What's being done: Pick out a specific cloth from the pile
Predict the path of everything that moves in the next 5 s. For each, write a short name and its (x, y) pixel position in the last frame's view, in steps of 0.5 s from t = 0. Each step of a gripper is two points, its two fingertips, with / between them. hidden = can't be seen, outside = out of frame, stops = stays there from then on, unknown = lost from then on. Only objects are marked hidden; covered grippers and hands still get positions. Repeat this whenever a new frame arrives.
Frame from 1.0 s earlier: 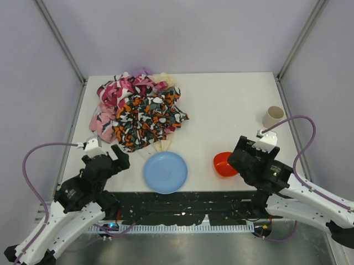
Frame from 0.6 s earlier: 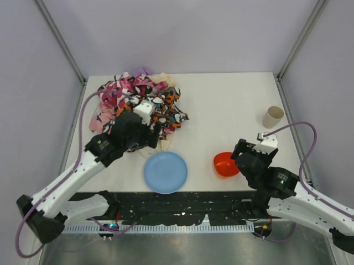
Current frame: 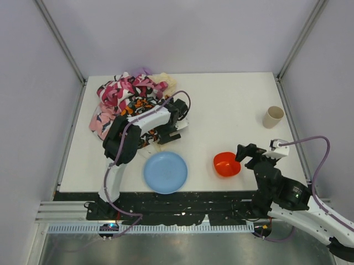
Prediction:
purple shirt: (142, 91) (141, 90) (141, 90) (150, 102) (150, 102) (150, 102) (150, 102) (162, 103) (182, 108) (187, 94) (205, 85)
orange, black and white patterned cloth: (147, 119) (145, 117) (144, 116) (131, 106) (109, 109) (107, 109) (106, 109) (112, 121) (123, 141) (124, 139) (123, 147)
magenta camouflage cloth: (126, 90) (125, 89) (125, 89) (124, 99) (133, 95) (130, 94) (129, 94) (133, 104) (133, 130) (137, 135) (123, 139)
cream cloth: (158, 109) (157, 108) (157, 106) (148, 107) (144, 105) (142, 104) (141, 104) (140, 111) (141, 117) (145, 129) (129, 132)
pink and navy patterned cloth: (106, 121) (105, 120) (105, 120) (107, 115) hidden hidden hidden hidden hidden (164, 99) (145, 99)
left gripper: (180, 136)/(173, 129) (178, 129)/(171, 123) (170, 122)/(166, 119) (148, 79)/(145, 78) (118, 82)/(116, 82) (114, 83)/(112, 83) (113, 84)/(110, 84) (116, 99)/(108, 100) (137, 78)/(126, 81) (153, 108)/(147, 109) (128, 115)/(122, 116)
right gripper: (237, 160)/(240, 146) (239, 161)/(241, 145) (243, 162)/(244, 146) (218, 158)/(229, 161) (184, 126)/(197, 129) (158, 113)/(167, 113) (154, 108)/(157, 110) (156, 96)/(159, 98) (160, 69)/(163, 71) (190, 43)/(192, 46) (243, 22)/(244, 26)

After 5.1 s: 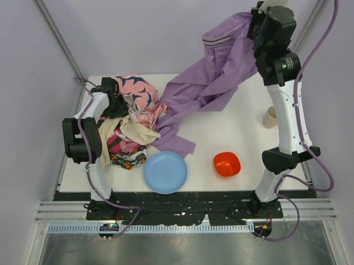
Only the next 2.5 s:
purple shirt: (207, 84) (222, 81) (236, 78) (237, 84) (236, 108) (235, 110)
orange, black and white patterned cloth: (123, 148) (123, 148) (123, 149) (121, 148) (113, 145) (112, 142)
beige cup: (273, 117) hidden hidden hidden (299, 124) (300, 124)
left gripper: (124, 115)/(119, 116) (126, 115)/(120, 117) (126, 115)/(121, 117) (127, 110)/(120, 112) (128, 95)/(116, 99) (129, 103)/(116, 105)
right gripper: (249, 19)/(250, 24) (250, 15)/(251, 20) (244, 13)/(245, 18) (243, 37)/(245, 41) (246, 89)/(251, 92) (244, 100)/(255, 105)

